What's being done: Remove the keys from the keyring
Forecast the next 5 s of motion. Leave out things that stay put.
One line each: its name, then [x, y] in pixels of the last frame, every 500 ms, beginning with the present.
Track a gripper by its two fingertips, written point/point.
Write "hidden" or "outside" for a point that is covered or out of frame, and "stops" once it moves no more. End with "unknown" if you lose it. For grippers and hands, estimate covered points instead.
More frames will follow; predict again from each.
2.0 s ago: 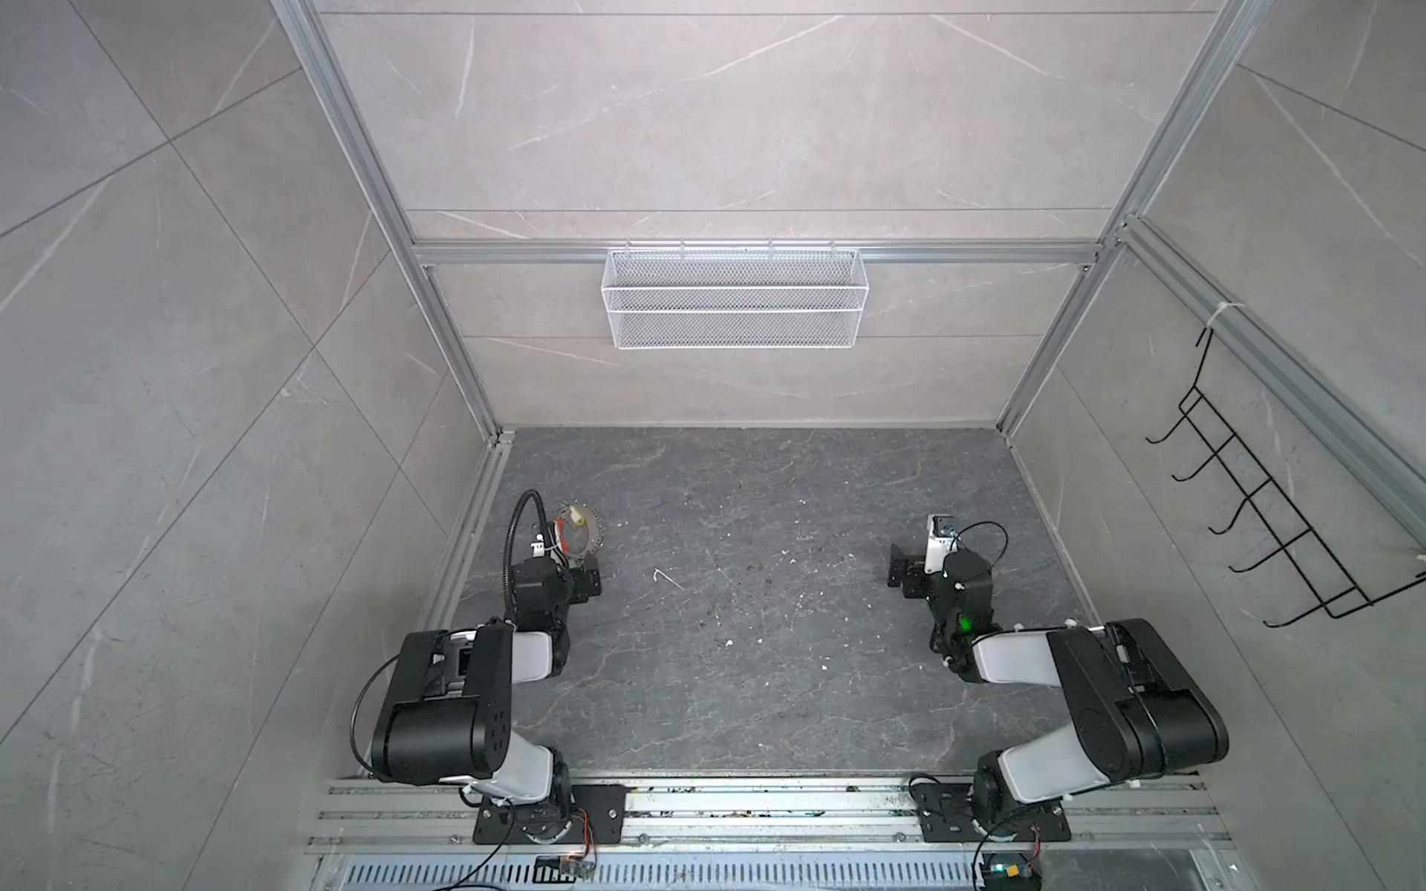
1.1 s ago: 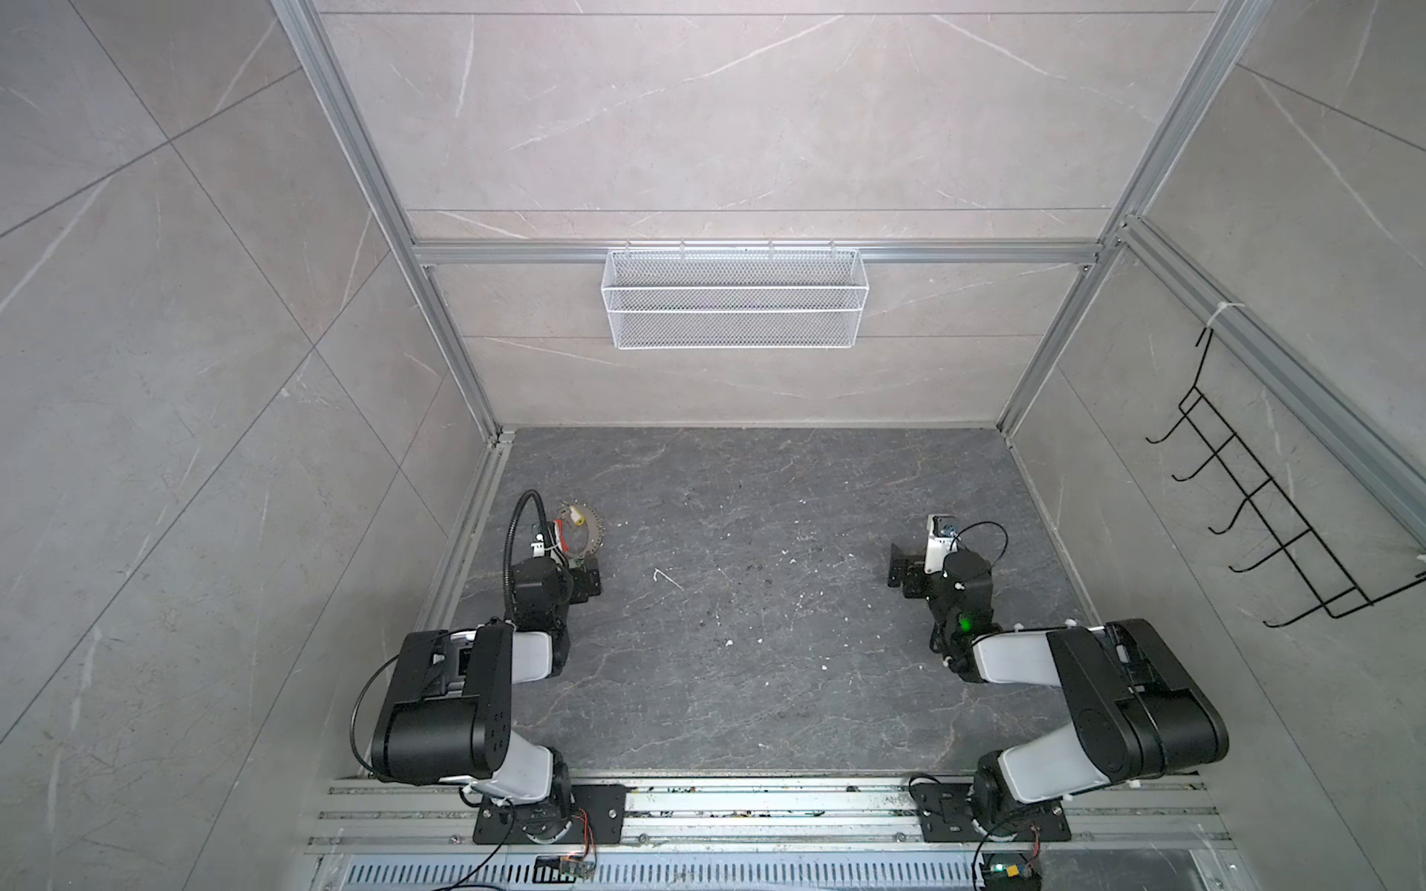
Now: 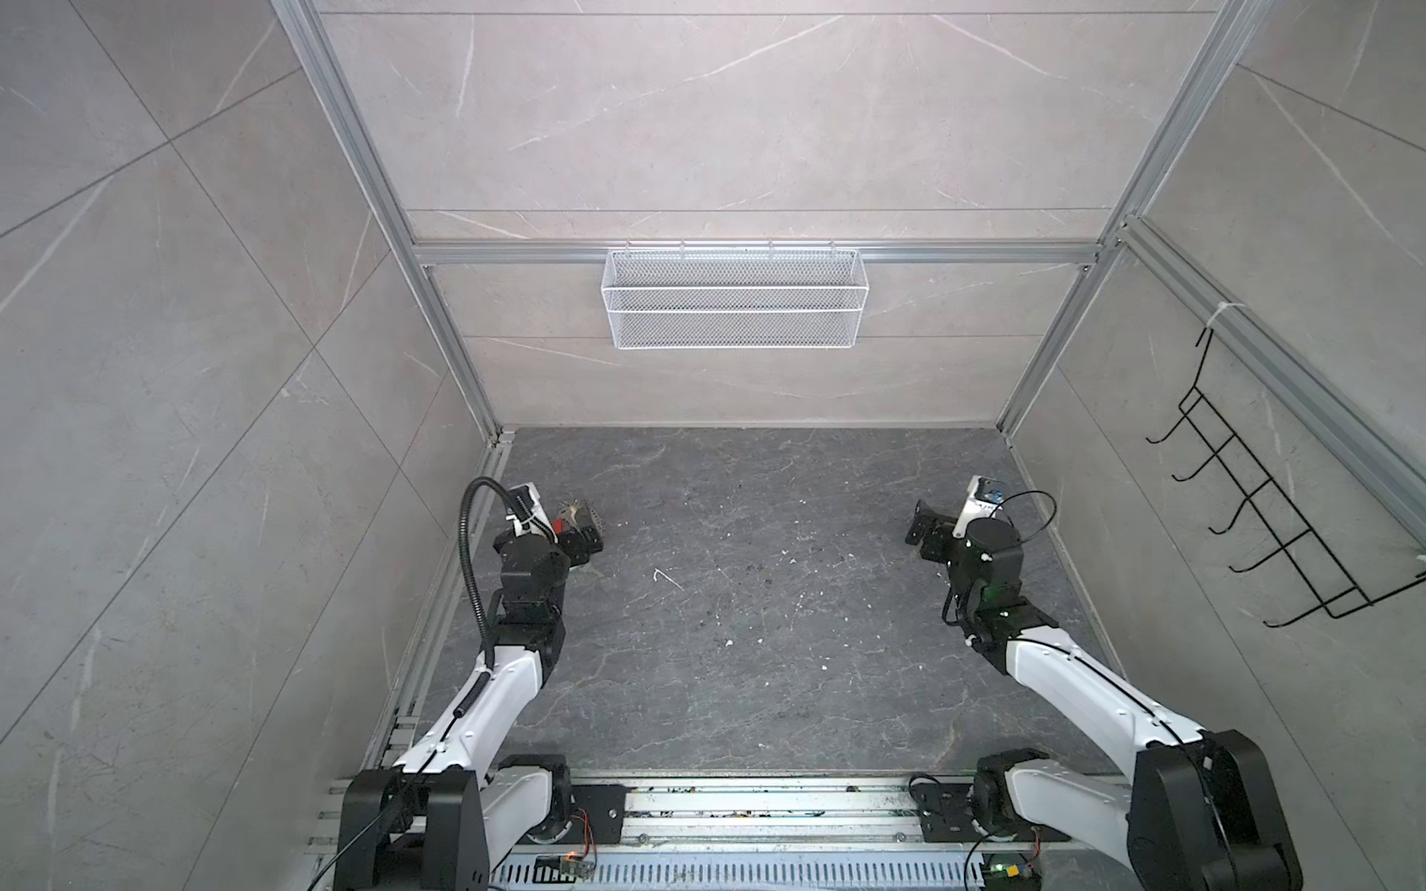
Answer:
large metal keyring with red handle: [575, 532] [575, 532] [575, 532] [575, 532] [575, 532] [575, 532] [575, 532] [584, 534] [610, 546] hidden [778, 657]
robot's left gripper: [527, 520]/[582, 504] [528, 545]/[562, 507] [544, 547]/[562, 528] [554, 533]/[565, 519] [546, 499]/[561, 485] [549, 502]/[563, 490] [558, 510]/[566, 503] [566, 504]/[567, 504] [661, 522]/[661, 522] [783, 588]/[783, 588] [797, 648]/[813, 656]
robot's right gripper: [921, 504]/[976, 518] [885, 520]/[922, 544] [848, 549]/[878, 561] [845, 550]/[873, 560] [844, 550]/[870, 560] [844, 544]/[870, 553] [845, 540]/[870, 548] [845, 540]/[870, 548] [846, 542]/[870, 551] [850, 546]/[875, 555] [852, 560]/[877, 570]

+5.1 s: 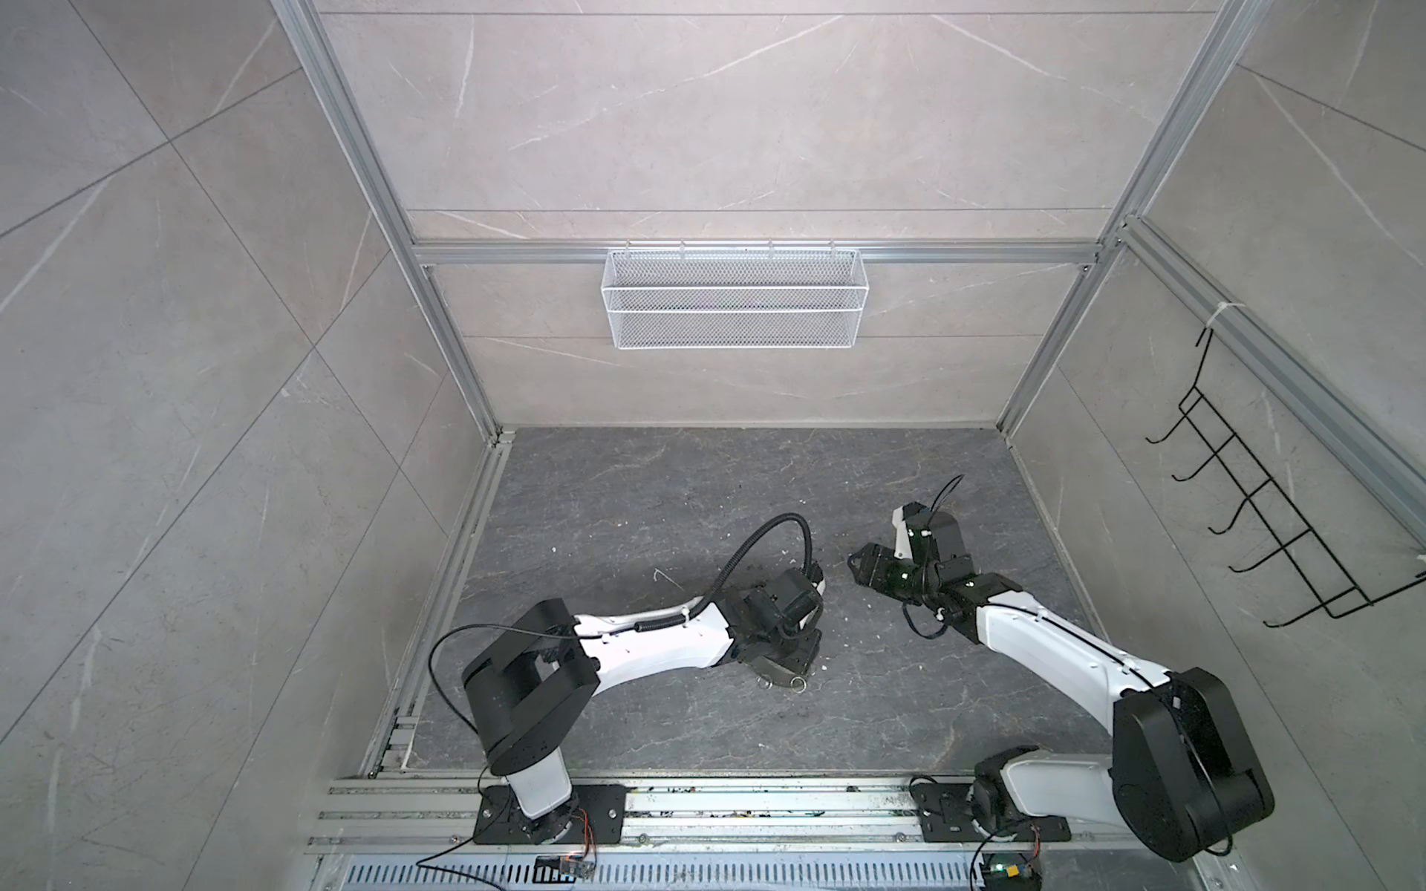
large metal keyring with red handle: [778, 657] [778, 657] [778, 657] [778, 657] [778, 657] [778, 657] [777, 657] [764, 655] [750, 653] stops
robot's left gripper: [793, 641]/[816, 653] [727, 618]/[754, 624] [710, 612]/[748, 620] [684, 619]/[715, 619] [688, 621]/[719, 620] [679, 617]/[711, 615] [668, 614]/[701, 613] [661, 611]/[695, 610] [652, 608]/[687, 606] [668, 598]/[706, 598] [757, 628]/[782, 642]
robot's right gripper: [849, 562]/[875, 572] [814, 615]/[833, 616] [816, 648]/[841, 645] [801, 657]/[826, 654] [758, 650]/[778, 647] [730, 625]/[750, 618] [732, 665]/[756, 653] [719, 660]/[745, 644] [657, 689]/[676, 669] [755, 651]/[777, 635] [825, 634]/[854, 631]

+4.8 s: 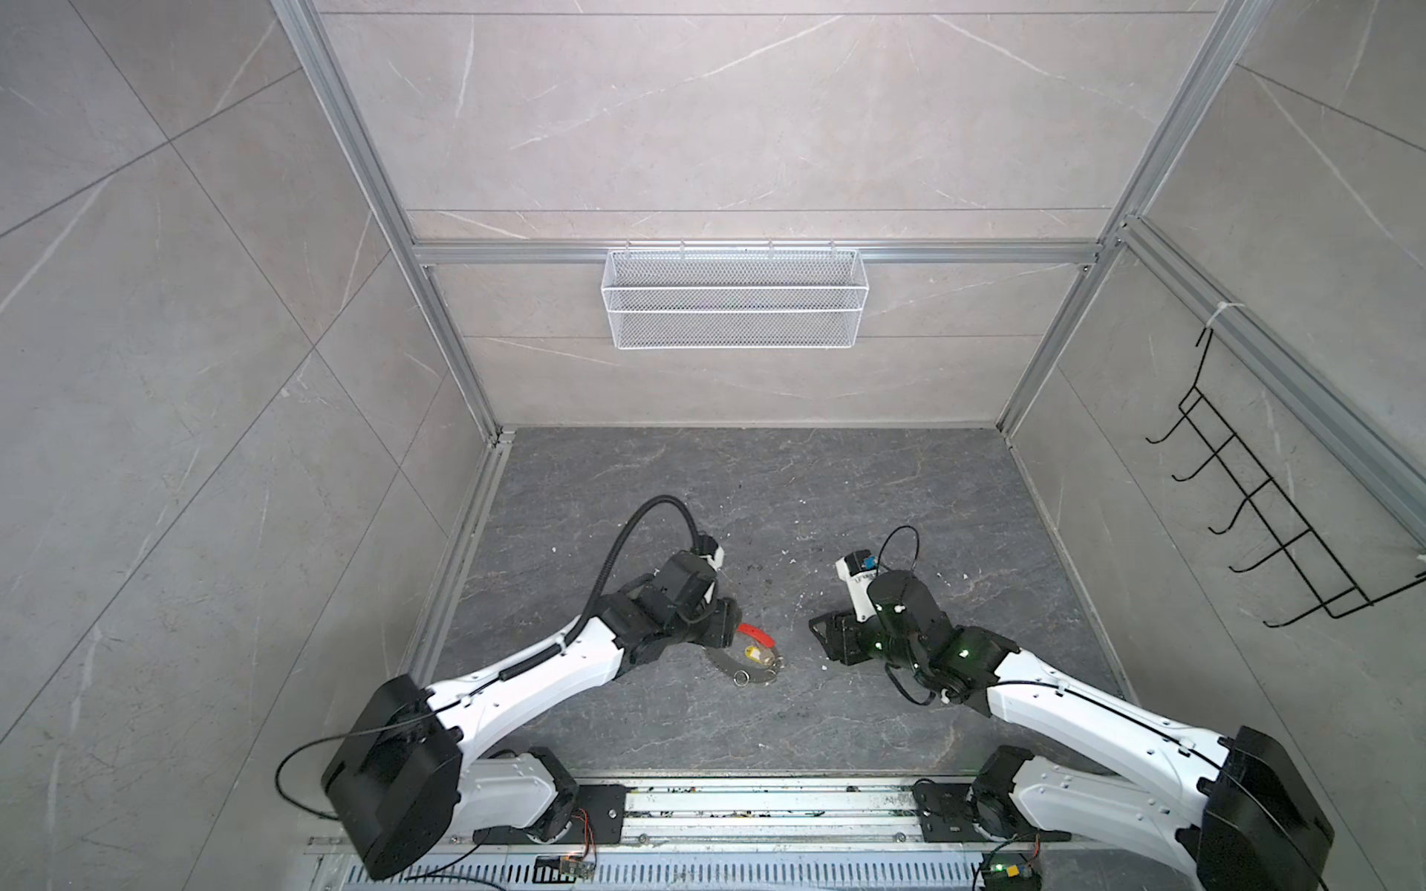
key with yellow tag: [753, 653] hidden hidden hidden hidden hidden [759, 624] [747, 624] stops
robot's left gripper: [710, 613]/[741, 619] [779, 648]/[795, 663] [776, 646]/[792, 663] [776, 662]/[782, 670] [778, 656]/[778, 656] [772, 610]/[772, 610] [750, 607]/[750, 608] [745, 609]/[746, 609] stops
robot's right gripper: [811, 626]/[838, 619] [829, 632]/[858, 630] [833, 629]/[862, 628] [837, 629]/[866, 628] [837, 628]/[866, 627] [820, 600]/[843, 595] [800, 602]/[818, 584] [766, 642]/[779, 609] [757, 627]/[771, 595] [745, 642]/[760, 607] [743, 642]/[758, 613]

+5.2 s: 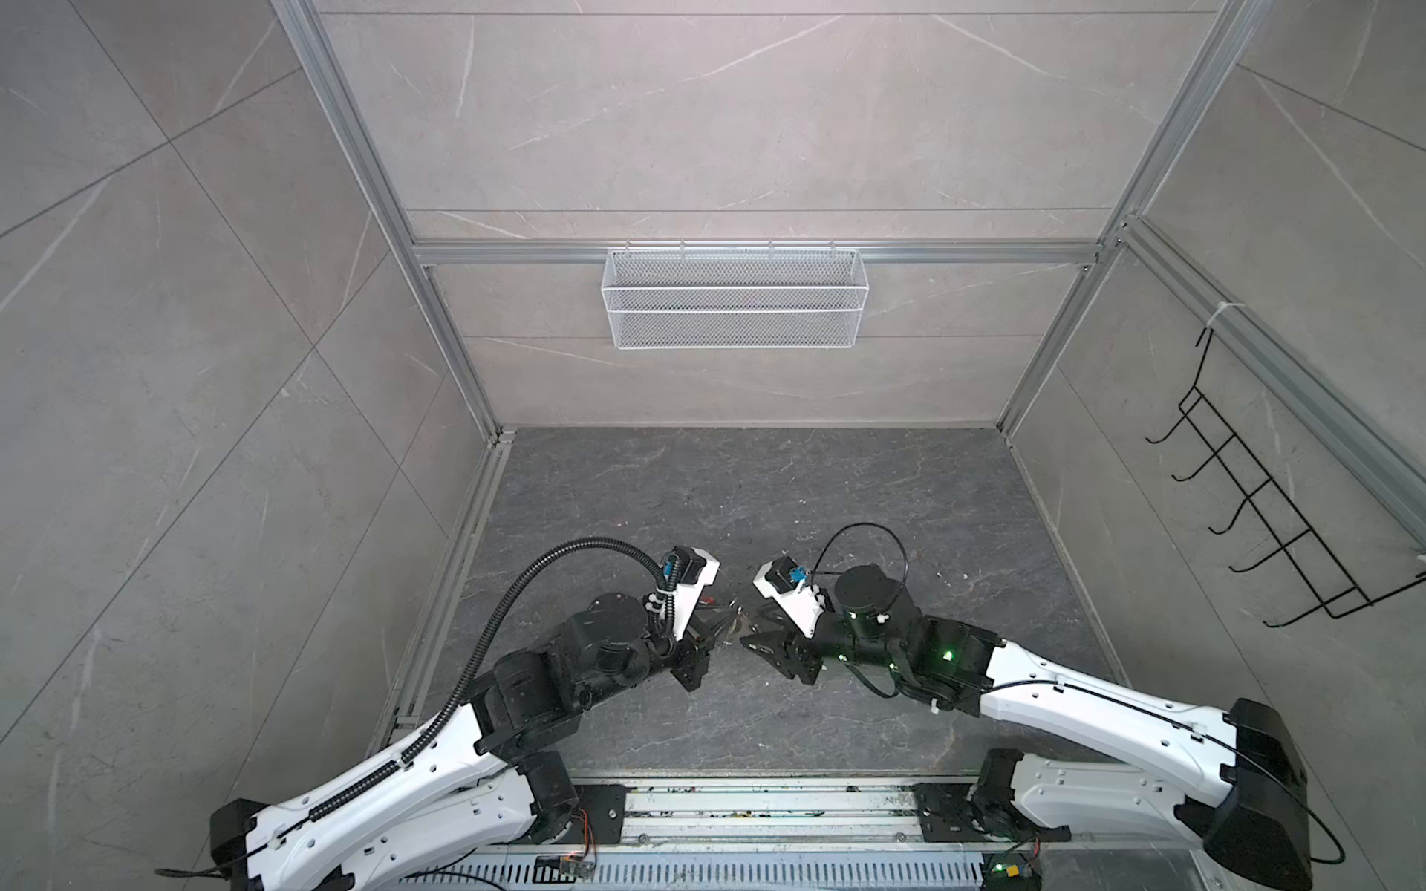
key with yellow tag: [738, 624] [736, 621] [731, 602] [734, 605] [734, 610] [727, 609] [720, 612] [716, 608] stops
key with green tag: hidden [756, 673] [776, 650] [777, 655] [775, 655] [784, 657] hidden hidden hidden [751, 695] [733, 697]
robot's left gripper: [734, 612]/[734, 612] [731, 607]/[732, 607] [708, 601]/[721, 608] [707, 609]/[736, 628] [712, 602]/[744, 622] [722, 602]/[739, 614] [730, 619]/[731, 620] [718, 612]/[719, 613] [709, 625]/[710, 626] stops
robot's right gripper: [742, 641]/[757, 614] [746, 630]/[747, 629] [768, 617]/[769, 616] [765, 617]/[766, 616] [762, 621]/[763, 620] [762, 623]/[763, 621] [759, 624]/[760, 623] [759, 644]/[759, 643] [754, 652]/[754, 651] [746, 652]/[746, 651] [742, 660]/[742, 659]

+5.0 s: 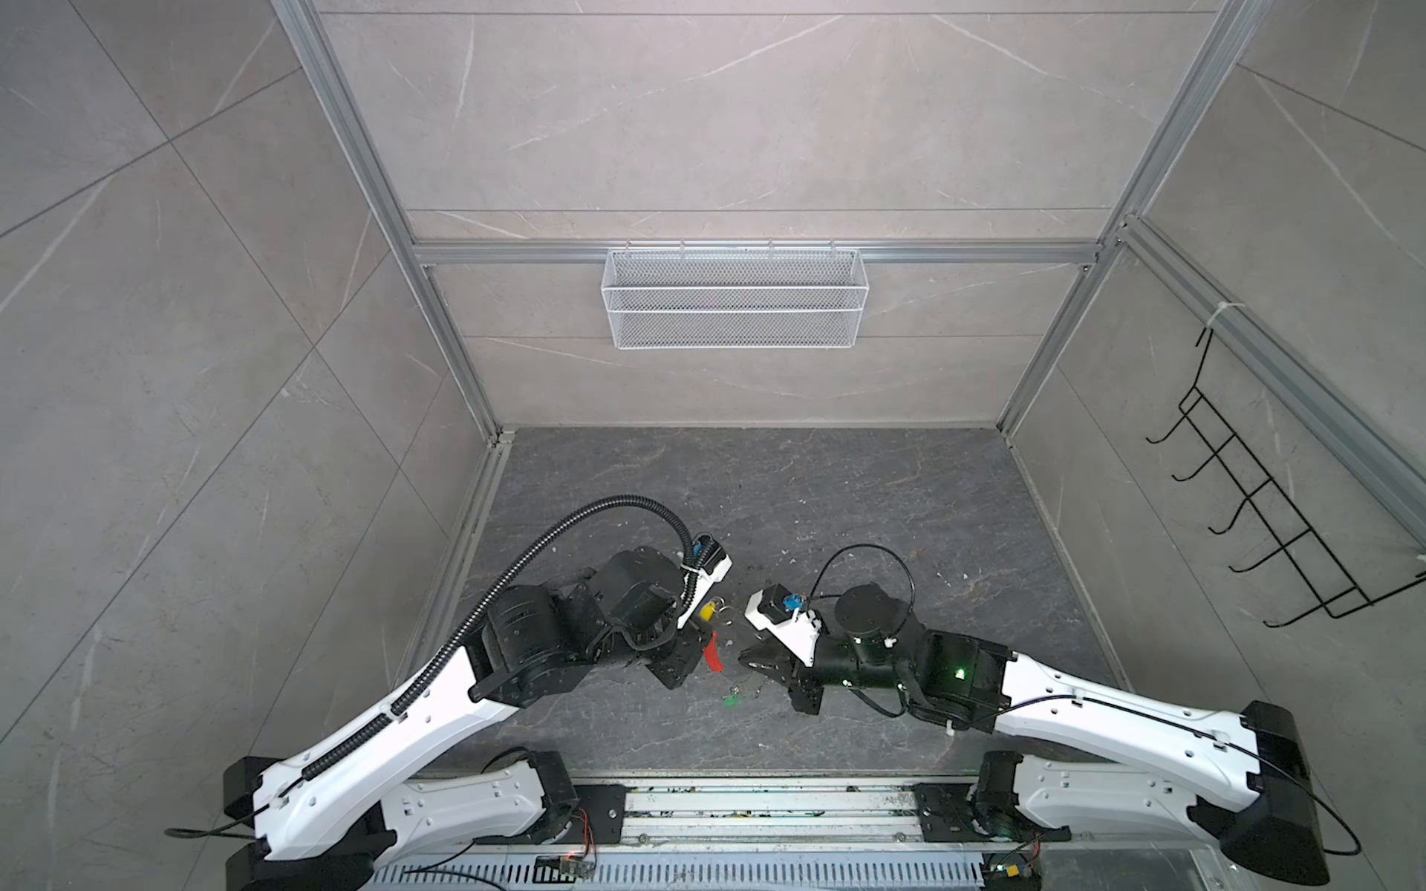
large metal keyring with red handle: [735, 653] [738, 679] [738, 668] [746, 639] [757, 613] [756, 597] [755, 592] [753, 590] [739, 598] [730, 633] [717, 647]
key with yellow tag: [706, 613] hidden hidden hidden hidden hidden hidden [780, 557] [769, 552] hidden [758, 653]
key with green tag: [731, 697] [740, 731] [735, 717] [738, 684] [738, 666] hidden hidden hidden hidden hidden [665, 685]
robot's left gripper: [705, 628]/[706, 629] [695, 603]/[710, 617] [671, 595]/[702, 609] [680, 597]/[708, 597] [700, 592]/[725, 597] [724, 576]/[744, 585] [730, 578]/[735, 581] [735, 584]/[737, 585] [712, 590]/[714, 591] [723, 636]/[725, 639] [714, 649]/[716, 652]
robot's right gripper: [741, 661]/[742, 659] [742, 683]/[743, 682] [740, 670]/[741, 670] [749, 642]/[749, 642] [765, 609]/[765, 608] [758, 597]/[758, 596] [757, 589]/[758, 589] [761, 596]/[770, 588] [778, 647]/[789, 628] [813, 637]/[830, 617] [796, 657]/[811, 630]

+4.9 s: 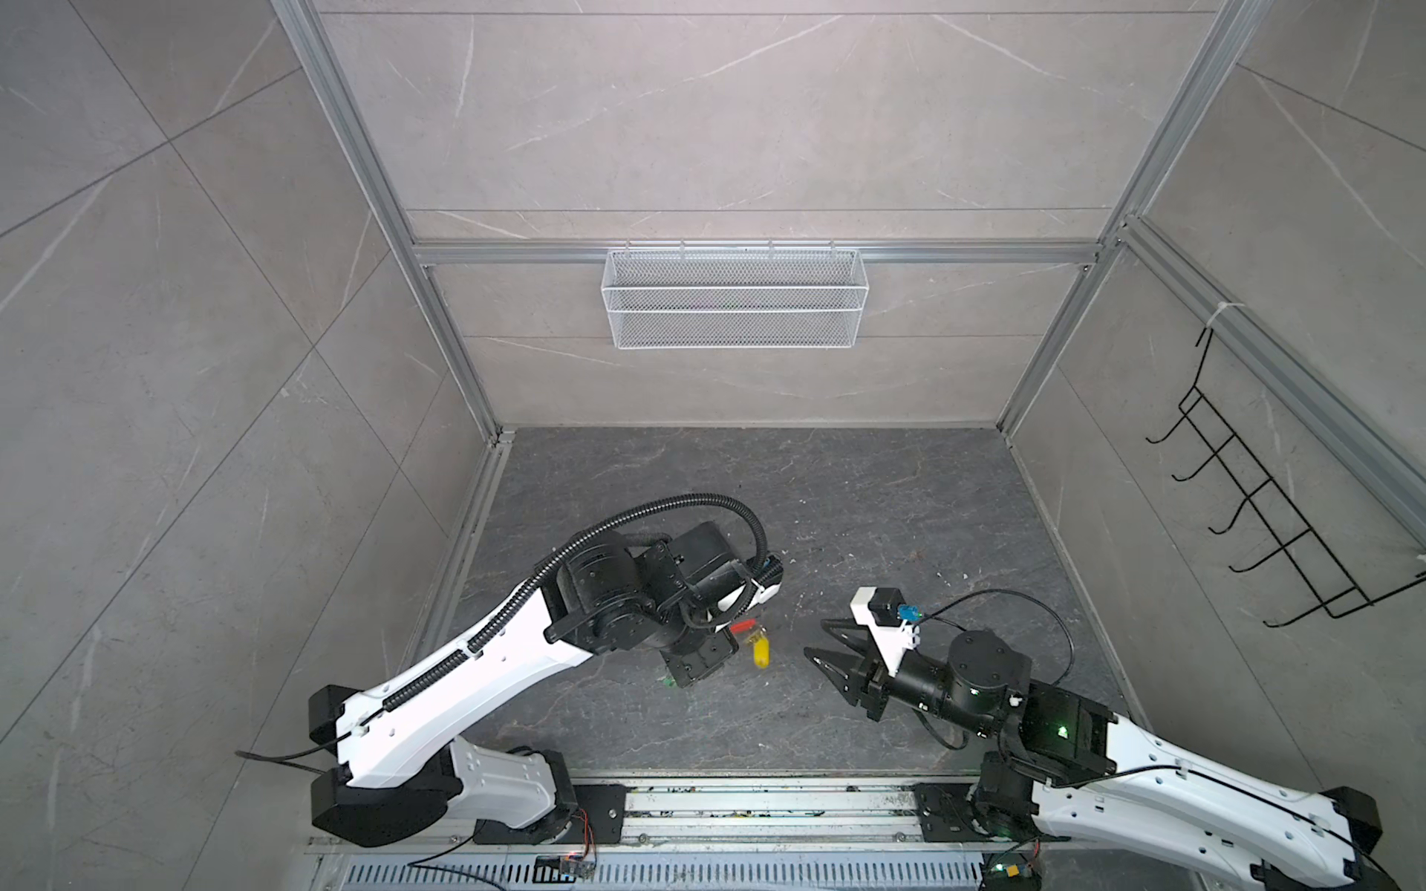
large metal keyring with red handle: [717, 644] [715, 659] [717, 662] [717, 659] [716, 657] [725, 656] [758, 665] [747, 675] [773, 662] [788, 655] [779, 663]
key with yellow tag: [760, 650] [751, 662] [761, 674] [767, 681] [764, 672] stops
key with green tag: [666, 679] [662, 706] [667, 706] [669, 705] [669, 704] [683, 704] [746, 709] [702, 731] hidden hidden [746, 717]
robot's left gripper: [714, 643]/[715, 646] [708, 655]/[709, 659] [709, 657]/[711, 661] [712, 656]/[713, 659] [710, 655]/[712, 658] [712, 651]/[714, 654] [680, 621]/[704, 652] [724, 629]/[739, 652] [752, 625]/[765, 650] [766, 634]/[773, 651] [780, 652]/[781, 653]
robot's right gripper: [804, 651]/[819, 626] [781, 674]/[791, 645] [764, 659]/[774, 634] [764, 653]/[770, 638] [769, 646]/[771, 639] [773, 641]/[773, 641] [778, 636]/[778, 636] [778, 645]/[778, 645] stops

